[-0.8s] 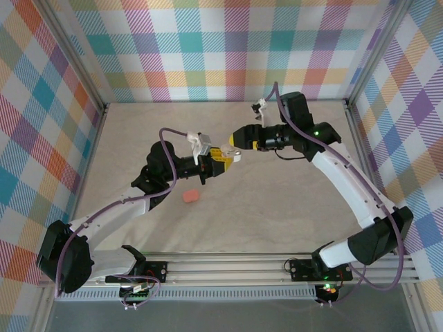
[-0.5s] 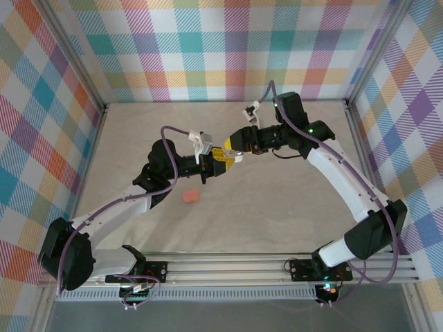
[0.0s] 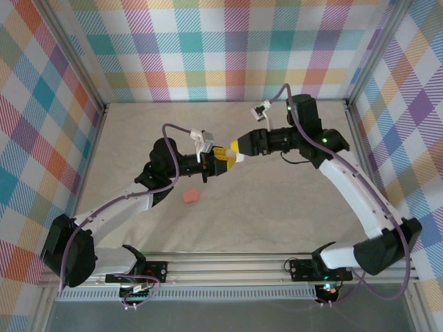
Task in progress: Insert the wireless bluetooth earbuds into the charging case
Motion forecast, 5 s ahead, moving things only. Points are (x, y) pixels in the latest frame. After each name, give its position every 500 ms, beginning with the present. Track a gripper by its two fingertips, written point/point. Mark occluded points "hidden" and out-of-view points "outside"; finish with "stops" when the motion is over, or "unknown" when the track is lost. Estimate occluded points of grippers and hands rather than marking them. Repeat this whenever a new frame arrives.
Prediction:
white charging case: (235, 154) (233, 154) (233, 154) (232, 154) (231, 154) (230, 154) (227, 178) (218, 190) stops
robot's left gripper: (233, 155)/(234, 159) (231, 154)/(232, 157) (230, 155)/(231, 157) (230, 155)/(231, 157) (230, 156)/(231, 158) (218, 151)/(227, 164) (186, 158)/(208, 166) (172, 167)/(195, 172) (156, 162)/(181, 165) (137, 174)/(162, 172) (141, 167)/(165, 166)
robot's right gripper: (231, 147)/(237, 145) (240, 155)/(247, 149) (238, 156)/(242, 153) (237, 157)/(244, 154) (234, 158)/(237, 157) (234, 158)/(236, 158) (228, 182)/(231, 183) (218, 190)/(224, 192) (231, 168)/(248, 167) (292, 164)/(317, 164) (293, 162)/(316, 163)

